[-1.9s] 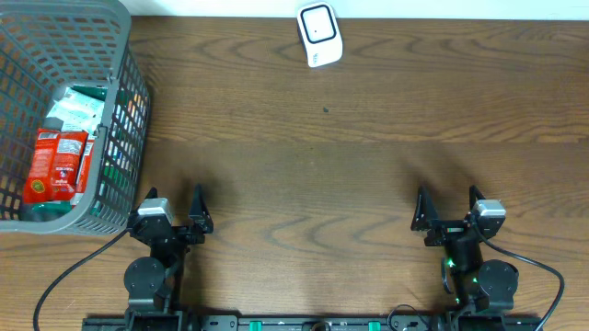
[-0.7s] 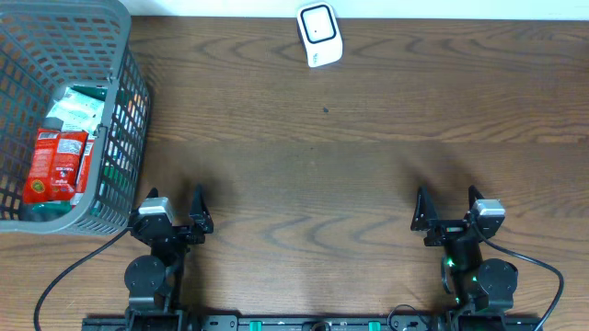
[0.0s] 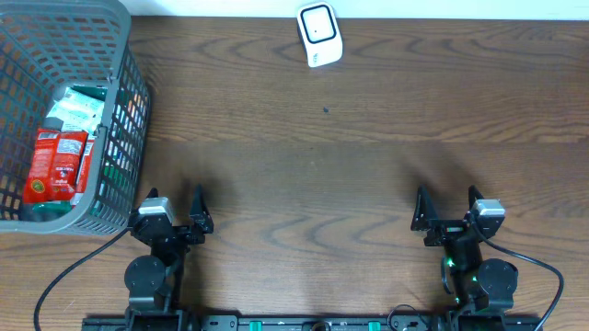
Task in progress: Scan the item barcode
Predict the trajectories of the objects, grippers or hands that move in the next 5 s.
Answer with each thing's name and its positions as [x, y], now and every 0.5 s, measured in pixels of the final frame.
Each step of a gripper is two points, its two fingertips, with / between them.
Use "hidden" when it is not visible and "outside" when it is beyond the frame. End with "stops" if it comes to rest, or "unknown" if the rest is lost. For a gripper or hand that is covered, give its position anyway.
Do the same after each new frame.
robot's left gripper: [157, 191]/[199, 189] [157, 191]/[199, 189] [157, 191]/[199, 189] [157, 191]/[199, 189] [157, 191]/[199, 189] [157, 191]/[199, 189] [163, 190]/[203, 189] [173, 201]/[214, 205] [147, 181]/[197, 179] [123, 101]/[178, 94] [36, 111]/[89, 88]

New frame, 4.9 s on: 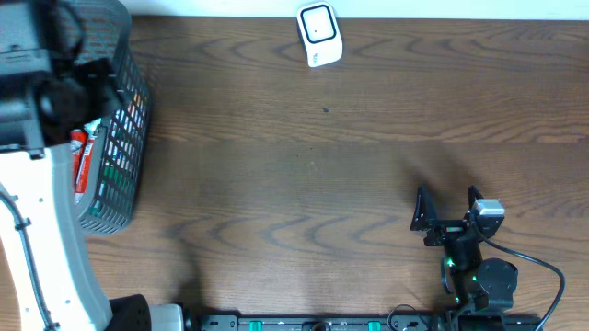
small jar with green lid: [116, 159] [116, 159] [116, 159] [116, 159] [115, 159] [114, 159] [111, 157] [104, 154] [92, 149] hidden [202, 110]
robot's left gripper: [61, 103]/[113, 84] [18, 149]/[67, 117] [32, 162]/[80, 129] [60, 155]/[104, 131] [72, 153]/[114, 139] [95, 167]/[130, 155] [94, 169]/[127, 154] [100, 173]/[127, 159] [91, 162]/[119, 148] [5, 94]/[44, 76] [98, 79]/[139, 71]

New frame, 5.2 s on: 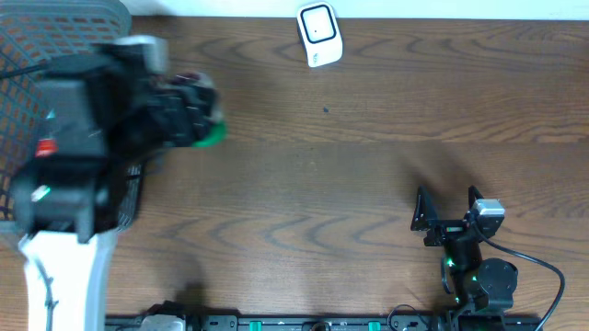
small jar with green lid: [202, 110] [296, 160] [335, 182] stops
robot's left gripper: [185, 94]/[221, 94] [309, 153]/[338, 160] [333, 181]/[360, 189] [329, 172]/[367, 183] [325, 169]/[355, 179] [306, 167]/[335, 177] [276, 157]/[279, 158] [338, 192]/[339, 193] [352, 199]/[353, 199] [340, 195]/[342, 196] [332, 184]/[334, 184]
robot's right gripper: [422, 188]/[467, 188] [422, 188]/[467, 188] [422, 188]/[467, 188] [422, 188]/[467, 188] [422, 188]/[467, 188] [422, 188]/[467, 188] [420, 188]/[465, 188] [413, 190]/[453, 190] [409, 187]/[447, 193] [390, 167]/[425, 173] [385, 176]/[419, 184]

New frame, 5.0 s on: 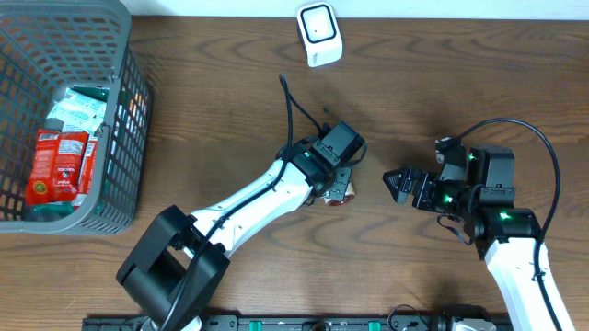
small jar with green lid: [335, 183] [334, 182] [332, 182] [327, 183] [326, 185] [326, 185] [327, 186] [334, 181] [341, 179] [352, 177] [359, 176]
robot's left gripper: [332, 184]/[334, 184] [299, 151]/[310, 152] [199, 150]/[231, 141] [191, 150]/[228, 140] stops
robot's right gripper: [385, 176]/[419, 184] [390, 168]/[426, 173] [326, 172]/[363, 164] [309, 179]/[341, 173] [308, 185]/[339, 180] [309, 185]/[338, 180] [316, 187]/[343, 183] [328, 184]/[357, 179] [332, 180]/[362, 173] [340, 180]/[372, 173] [347, 180]/[379, 173]

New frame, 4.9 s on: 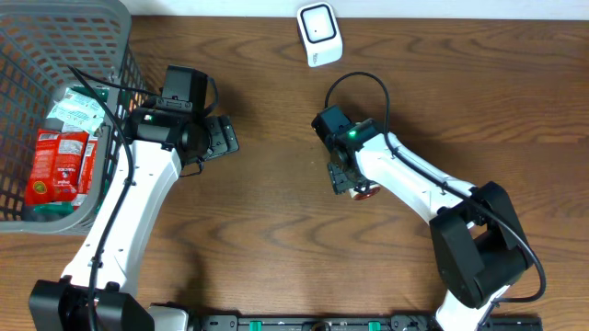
small jar with green lid: [357, 177] [364, 175] [370, 175] [369, 176] [369, 178] [368, 179] [366, 179] [365, 179] [366, 179] [366, 179] [371, 178]
robot's right gripper: [346, 181]/[377, 173] [351, 178]/[381, 171] [355, 177]/[388, 172] [361, 182]/[388, 176] [360, 179]/[391, 171] [337, 181]/[369, 168] [342, 191]/[368, 179] [347, 190]/[368, 180] [352, 187]/[375, 178] [357, 182]/[380, 171] [361, 183]/[384, 173]

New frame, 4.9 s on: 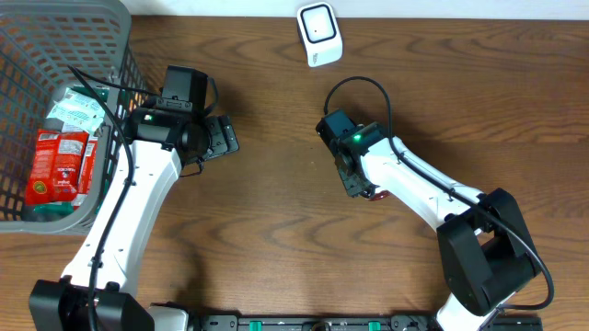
small jar with green lid: [370, 178] [374, 177] [381, 174] [387, 173] [391, 173] [393, 173] [395, 173] [394, 173] [391, 175] [385, 177] [378, 179]
robot's right gripper: [361, 183]/[384, 173] [365, 182]/[388, 173] [373, 178]/[396, 172] [376, 178]/[399, 173] [380, 177]/[403, 174] [382, 176]/[406, 175] [382, 176]/[406, 175] [382, 174]/[405, 176] [379, 174]/[401, 176] stops

